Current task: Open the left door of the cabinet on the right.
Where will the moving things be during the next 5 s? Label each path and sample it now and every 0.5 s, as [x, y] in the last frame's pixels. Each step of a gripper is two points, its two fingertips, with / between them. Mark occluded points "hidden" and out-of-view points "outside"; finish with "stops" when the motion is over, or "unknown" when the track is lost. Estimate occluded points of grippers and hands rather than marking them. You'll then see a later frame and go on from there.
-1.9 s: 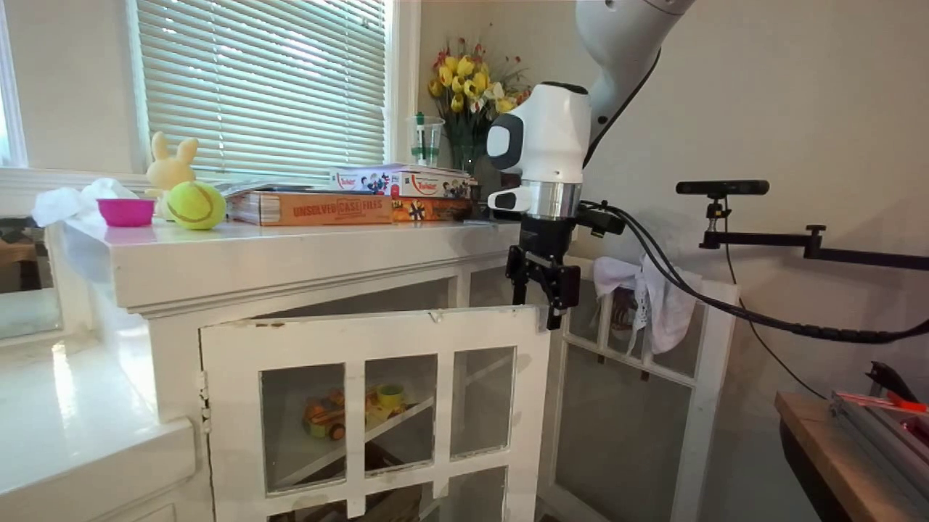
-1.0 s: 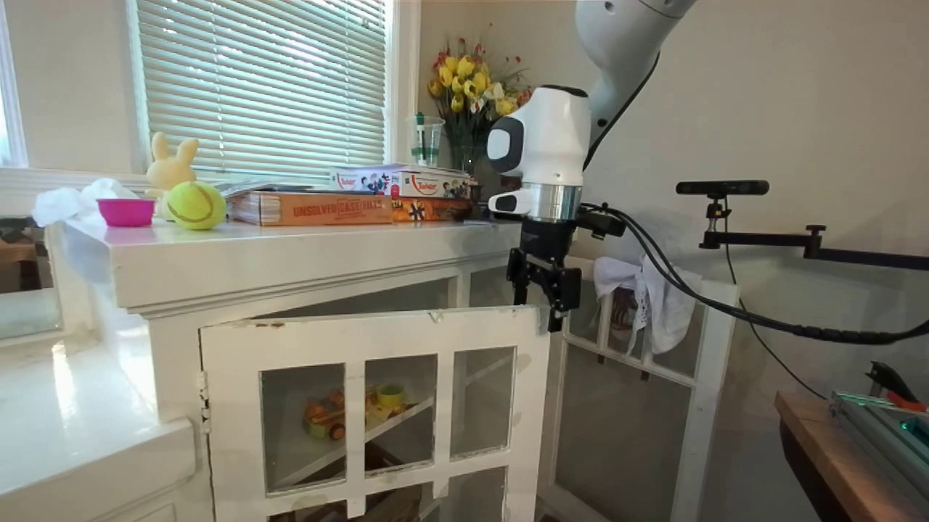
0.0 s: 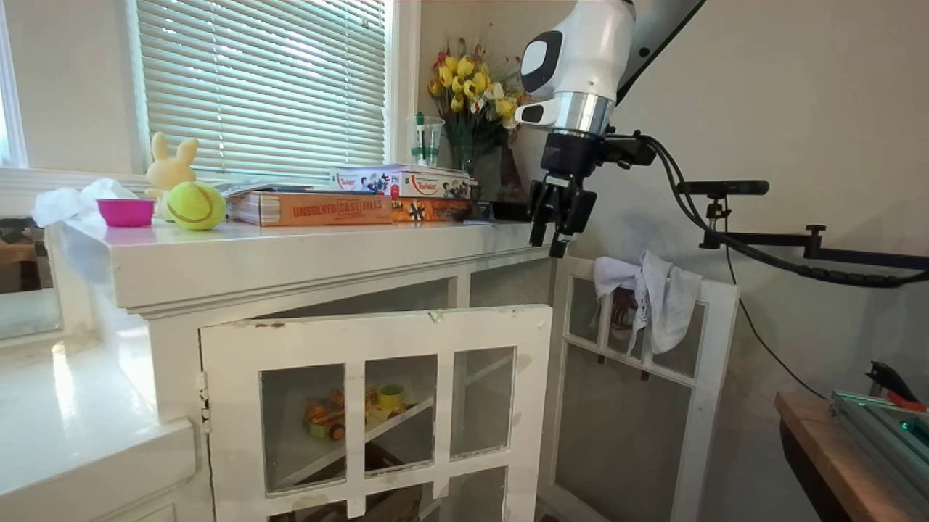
gripper: [534, 245]/[554, 257] [541, 254]/[554, 261] [549, 256]/[552, 254] [537, 256]/[531, 245] [525, 268]/[511, 258] [510, 280]/[494, 270] [503, 288]/[497, 285] [500, 303]/[500, 303] [519, 319]/[518, 319] [543, 309]/[543, 309] [542, 313]/[542, 313]

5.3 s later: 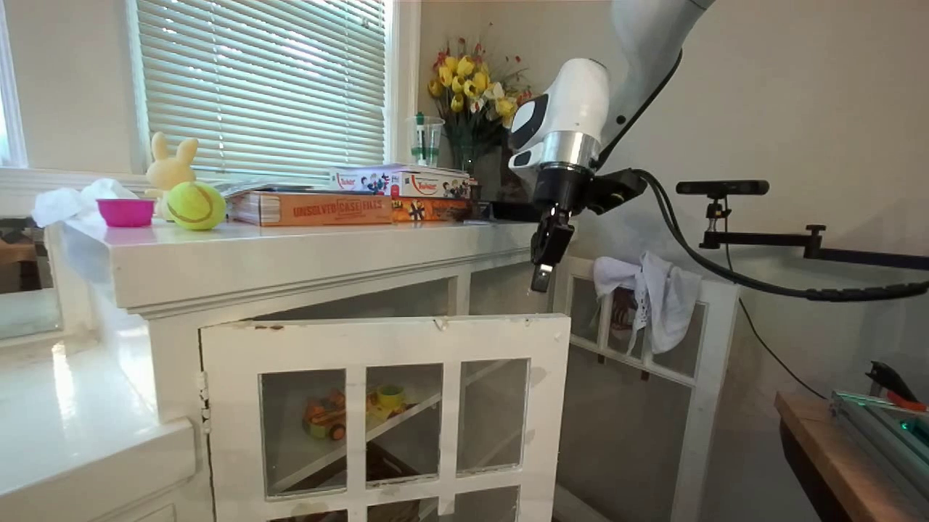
white glass-paned cabinet door: [386, 426] [386, 426] [391, 428] [397, 431] [402, 434] [407, 438] [408, 440] [404, 442] [392, 448] [380, 453] [361, 455]
gripper: [538, 292]/[538, 292] [544, 275]/[544, 275] [538, 304]/[538, 304] [525, 337]/[526, 337] [529, 373]/[529, 373] [522, 374]/[522, 374] [517, 384]/[518, 384] [507, 379]/[508, 379] [496, 394]/[497, 394] [450, 405]/[451, 405] [417, 422]/[418, 422]

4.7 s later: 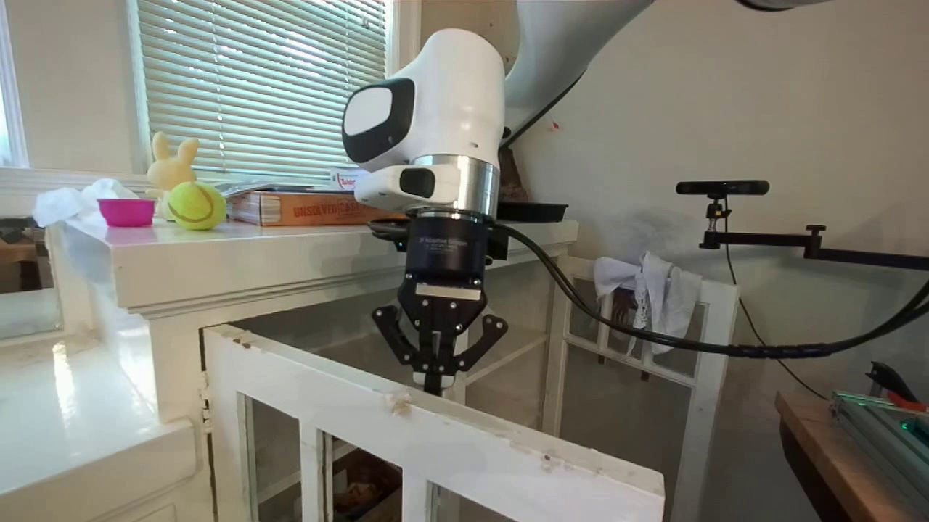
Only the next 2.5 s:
white glass-paned cabinet door: [374, 455] [350, 455] [326, 455] [316, 454] stops
gripper: [432, 413]/[433, 413] [406, 433]/[407, 433] [383, 439]/[383, 439] [395, 377]/[396, 377] [440, 365]/[440, 365] [485, 361]/[485, 361]

